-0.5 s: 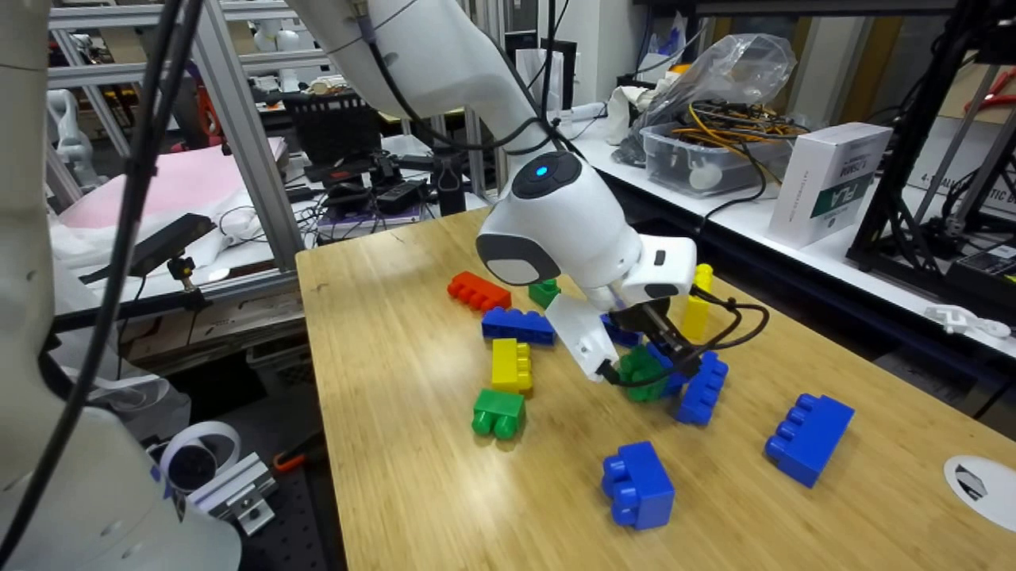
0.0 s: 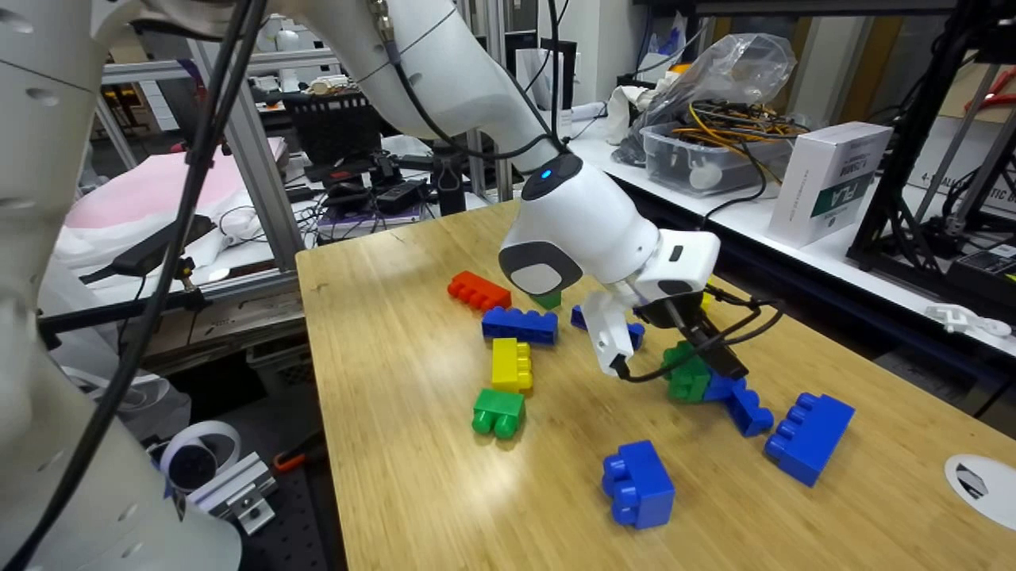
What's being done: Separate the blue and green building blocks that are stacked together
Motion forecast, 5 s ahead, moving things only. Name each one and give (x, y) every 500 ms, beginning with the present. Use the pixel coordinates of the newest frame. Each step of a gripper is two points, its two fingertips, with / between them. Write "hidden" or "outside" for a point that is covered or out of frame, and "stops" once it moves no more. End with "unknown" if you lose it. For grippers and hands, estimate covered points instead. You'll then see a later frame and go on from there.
green building block: (686, 371) (676, 322) (666, 272) (648, 249) hidden hidden (525, 308) (546, 333) (552, 342) (555, 361) (584, 384)
small blue building block: (714, 373) (703, 323) (692, 274) (670, 247) hidden hidden (529, 285) hidden hidden (564, 347) (597, 358)
gripper: (739, 373)/(716, 344) (724, 376)/(706, 349) (724, 291)/(701, 263) (691, 243)/(670, 209) (634, 307)/(619, 269) (563, 305)/(553, 267) (562, 329)/(552, 289) (587, 354)/(574, 315) (594, 360)/(580, 322) (601, 367)/(586, 330) (626, 370)/(606, 335)

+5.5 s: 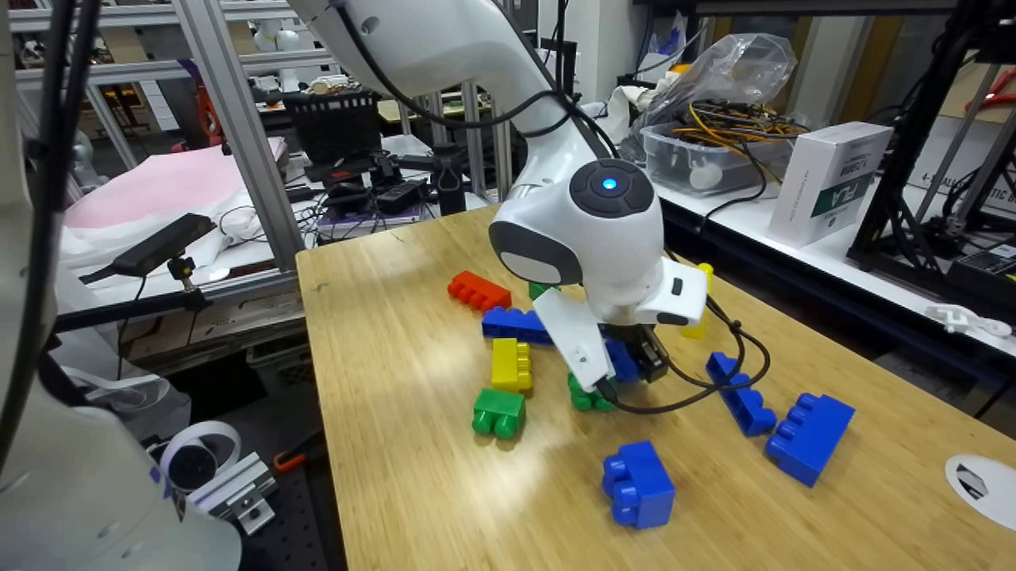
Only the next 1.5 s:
small blue building block: (619, 363) (635, 366) (646, 367) (648, 365)
gripper: (645, 375)/(621, 344) (665, 373)/(636, 344) (680, 384)/(649, 357) (678, 376)/(647, 352)

